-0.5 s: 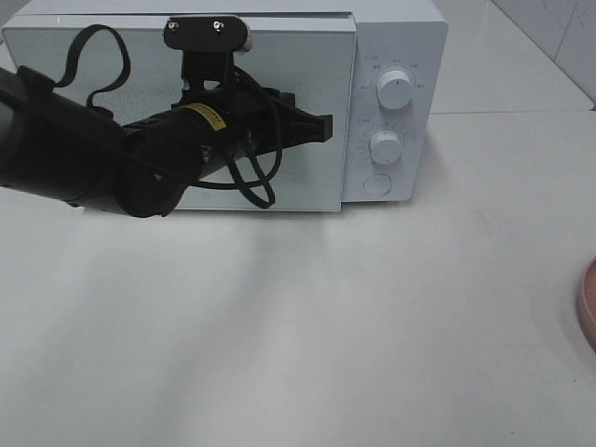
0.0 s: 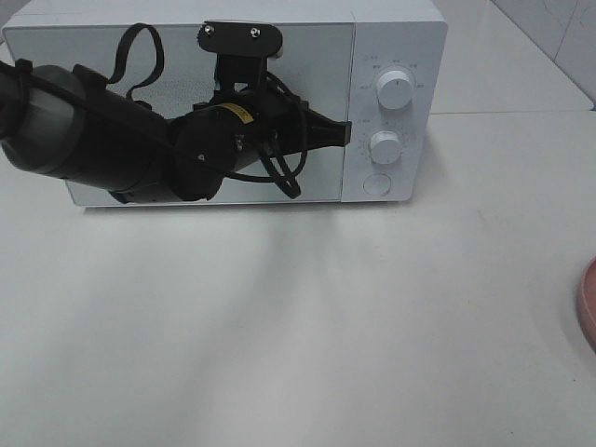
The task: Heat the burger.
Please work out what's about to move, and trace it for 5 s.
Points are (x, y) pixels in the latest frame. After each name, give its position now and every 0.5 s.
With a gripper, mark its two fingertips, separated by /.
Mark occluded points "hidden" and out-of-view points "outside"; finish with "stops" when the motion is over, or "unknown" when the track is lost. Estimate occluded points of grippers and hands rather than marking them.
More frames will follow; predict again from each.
black robot gripper: (349, 134)/(343, 129) (328, 198)/(293, 178) (306, 262)/(244, 227) (264, 302)/(178, 262) (143, 245)/(48, 243) outside outside outside outside outside outside

